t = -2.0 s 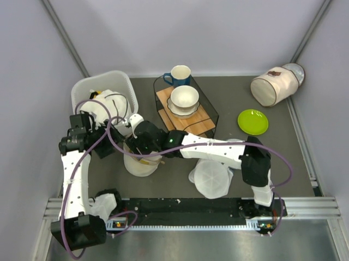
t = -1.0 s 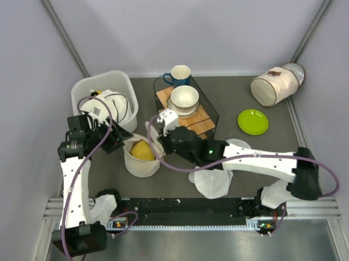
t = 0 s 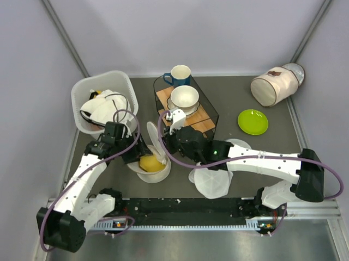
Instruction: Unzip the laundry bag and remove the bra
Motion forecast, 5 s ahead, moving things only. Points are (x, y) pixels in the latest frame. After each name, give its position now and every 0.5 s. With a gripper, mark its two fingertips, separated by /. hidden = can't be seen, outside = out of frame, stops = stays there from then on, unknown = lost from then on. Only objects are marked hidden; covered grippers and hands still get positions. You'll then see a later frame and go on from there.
white mesh laundry bag: (151, 158) (152, 156) (151, 155) (151, 155) (151, 155) (151, 155) (151, 155) (151, 156) (151, 155) (148, 149) (150, 151)
yellow bra: (152, 162) (151, 151) (138, 118) (110, 103) (110, 106) (117, 109) stops
pink bra with black straps: hidden hidden (149, 154) (149, 154) (149, 154) (149, 154) (149, 154) (148, 154) (149, 154) (152, 147) (155, 149)
robot's left gripper: (140, 159)/(152, 154) (148, 139)/(148, 139) (137, 108)/(137, 108) (101, 78)/(101, 78) (98, 104)/(110, 93) (128, 114)/(142, 110) (148, 148)/(155, 145) (141, 157)/(152, 154) (145, 160)/(152, 158) (147, 141)/(147, 141) (155, 142)/(155, 142)

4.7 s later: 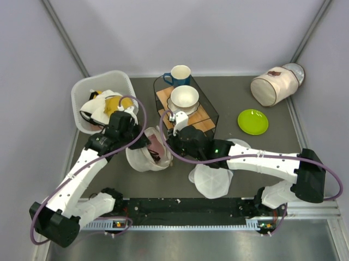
pink bra with black straps: (154, 148) (156, 150) (152, 152) (148, 154) (148, 155) (148, 155) (148, 154) (151, 152) (155, 148) (157, 147) (160, 149)
robot's left gripper: (150, 143)/(150, 143) (152, 141)/(152, 141) (140, 146)/(148, 141) (144, 150)/(150, 149) (144, 161)/(156, 159) (145, 154)/(155, 152) (145, 155)/(154, 152) (152, 141)/(152, 141) (158, 138)/(158, 138) (153, 131)/(153, 131) (157, 137)/(157, 137)
robot's right gripper: (165, 142)/(165, 142) (165, 142)/(165, 142) (166, 143)/(166, 143) (166, 144)/(166, 144) (166, 144)/(166, 144) (166, 144)/(166, 144) (166, 144)/(166, 144) (166, 144)/(166, 144) (166, 144)/(167, 144) (167, 143)/(167, 143) (165, 135)/(165, 135)

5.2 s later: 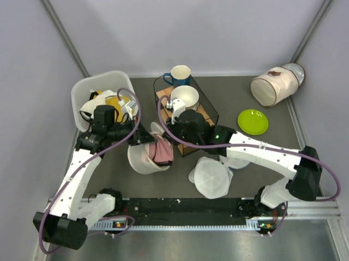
white mesh laundry bag: (149, 150) (142, 150) (138, 130) (136, 129) (134, 129) (130, 127) (130, 127) (140, 126) (157, 143) (156, 153) (158, 153)
pink bra with black straps: (161, 151) (160, 141) (151, 108) (145, 110) (143, 120) (142, 119) (143, 116) (148, 117) (152, 138) (146, 128) (126, 94)
robot's left gripper: (157, 140)/(157, 140) (157, 127)/(157, 127) (144, 90)/(144, 90) (135, 96)/(135, 96) (139, 107)/(139, 107) (139, 102)/(139, 102) (136, 94)/(136, 94) (136, 97)/(136, 97) (145, 132)/(145, 132) (146, 118)/(146, 118) (110, 62)/(110, 62)
robot's right gripper: (164, 134)/(164, 134) (161, 133)/(161, 133) (161, 131)/(162, 131) (165, 126)/(165, 126) (157, 115)/(158, 115) (153, 122)/(153, 122) (152, 123)/(152, 123) (160, 116)/(160, 116) (158, 119)/(158, 119) (156, 123)/(156, 123) (158, 119)/(159, 119)

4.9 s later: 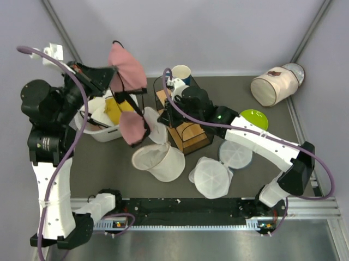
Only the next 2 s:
white mesh laundry bag: (158, 153) (160, 154) (161, 154) (160, 161) (152, 166)
pink bra with black straps: (129, 94) (105, 91) (100, 109) (101, 112) (102, 114)
robot's left gripper: (115, 66)/(115, 66) (84, 48)/(84, 48) (91, 93)/(94, 91) (76, 84)/(92, 70) (86, 96)/(103, 84)
robot's right gripper: (158, 120)/(158, 120) (159, 120)/(159, 120) (158, 120)/(158, 120) (147, 123)/(147, 123) (146, 131)/(162, 119)

